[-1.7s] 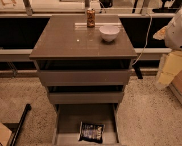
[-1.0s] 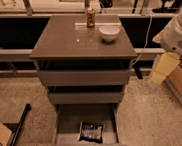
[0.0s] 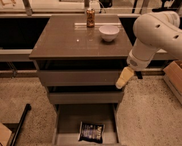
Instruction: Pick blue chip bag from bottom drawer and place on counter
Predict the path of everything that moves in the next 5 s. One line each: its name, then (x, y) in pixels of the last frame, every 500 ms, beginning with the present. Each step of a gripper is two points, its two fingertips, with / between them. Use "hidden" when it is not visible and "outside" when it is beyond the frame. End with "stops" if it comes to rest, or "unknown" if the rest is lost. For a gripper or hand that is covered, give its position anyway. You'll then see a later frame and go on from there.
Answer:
robot gripper: (118, 87)/(138, 60) (117, 87)/(139, 61) (111, 86)/(137, 68) (103, 93)/(133, 85) (98, 98)/(129, 95) (94, 103)/(123, 103) (87, 109)/(115, 113) (84, 112)/(109, 120) (83, 114)/(107, 122) (83, 116)/(106, 125) (84, 117)/(106, 127)

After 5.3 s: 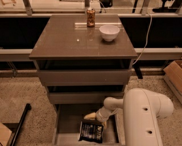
robot gripper: (84, 118)/(105, 128) (84, 119)/(105, 129) (86, 120)/(106, 132) (89, 122)/(107, 136) (87, 122)/(106, 136) (86, 123)/(105, 136) (87, 124)/(105, 137) (88, 125)/(104, 136) (91, 128)/(100, 135) (92, 129)/(98, 134) (93, 128)/(97, 131)

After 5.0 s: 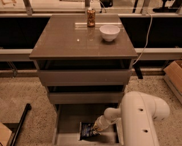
blue chip bag: (90, 131) (92, 131) (95, 130) (98, 124) (100, 112) (101, 96) (102, 92) (81, 87) (30, 79) (30, 78) (40, 76)
robot gripper: (93, 128)/(97, 131) (96, 127)/(99, 130) (100, 127)/(102, 130) (102, 120)/(104, 123) (105, 108)/(106, 110) (107, 93)/(108, 95) (108, 88)/(109, 90) (88, 84)/(89, 86) (37, 72)/(40, 74) (37, 72)/(40, 74) (48, 72)/(50, 73)

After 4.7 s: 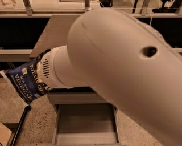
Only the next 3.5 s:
blue chip bag: (30, 78) (45, 75) (57, 64) (67, 49) (77, 35) (79, 25) (81, 30) (87, 42)
robot gripper: (38, 72)/(40, 74) (54, 71)/(55, 73) (65, 61)/(67, 63) (75, 47)/(76, 48) (84, 32)/(86, 34) (87, 23)/(88, 25) (85, 20)/(90, 23) (79, 19)/(96, 25)

